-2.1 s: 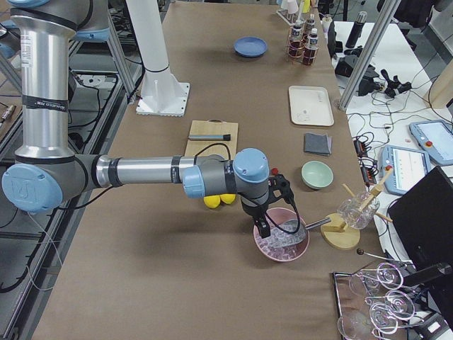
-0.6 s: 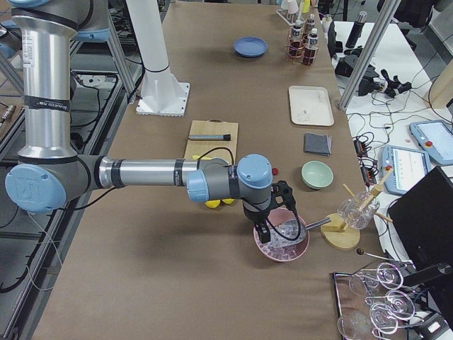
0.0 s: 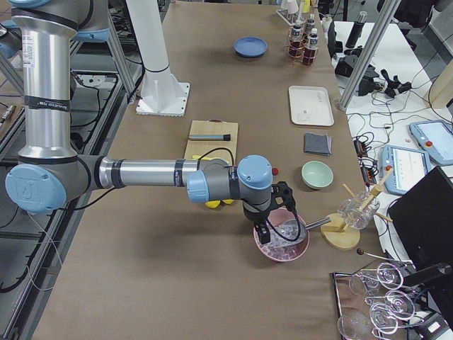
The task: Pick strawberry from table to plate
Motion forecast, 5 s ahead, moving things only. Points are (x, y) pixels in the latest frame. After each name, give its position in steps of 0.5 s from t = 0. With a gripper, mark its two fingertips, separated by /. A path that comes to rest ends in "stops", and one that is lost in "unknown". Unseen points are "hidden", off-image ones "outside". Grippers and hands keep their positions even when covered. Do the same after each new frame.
blue plate: (251, 47) (251, 47) (251, 47) (251, 47) (251, 47) (251, 47) (251, 47) (252, 48) (257, 51) (262, 54) (260, 77)
robot's left gripper: outside/(263, 5) outside/(263, 6) outside/(263, 6) (266, 3)/(263, 9) (265, 9)/(262, 15) (262, 25)/(260, 31) (261, 35)/(258, 40) (260, 38)/(258, 43) (258, 41)/(257, 42) (264, 44)/(264, 44) (262, 68)/(262, 68)
robot's right gripper: (254, 215)/(263, 239) (253, 215)/(263, 239) (254, 214)/(263, 238) (257, 211)/(266, 235) (258, 207)/(268, 230) (260, 196)/(270, 217) (262, 181)/(270, 201) (262, 179)/(270, 199) (263, 176)/(271, 196) (268, 159)/(273, 178) (274, 155)/(279, 172)

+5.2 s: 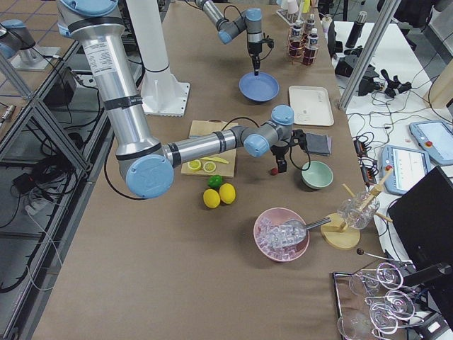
blue plate: (259, 86) (254, 93) (249, 100) stops
red strawberry: (274, 171) (274, 171) (274, 171) (264, 148) (252, 116) (245, 103) (243, 106) (241, 108) hidden (241, 108) (241, 108)
robot's left gripper: (258, 75)/(259, 75) (249, 85)/(249, 85) (246, 86)/(247, 87) (251, 73)/(252, 77) (262, 54)/(262, 59) (264, 45)/(263, 50) (264, 42)/(263, 47) (267, 32)/(267, 35) (266, 14)/(264, 18) (260, 4)/(257, 8) (258, 4)/(256, 8)
robot's right gripper: (275, 156)/(280, 172) (274, 164)/(279, 178) (274, 168)/(277, 175) (273, 141)/(275, 146) (254, 107)/(254, 112) (245, 101)/(245, 105) (247, 98)/(247, 107) (266, 96)/(266, 110) (282, 138)/(286, 156) (272, 186)/(279, 208) (261, 204)/(267, 229)

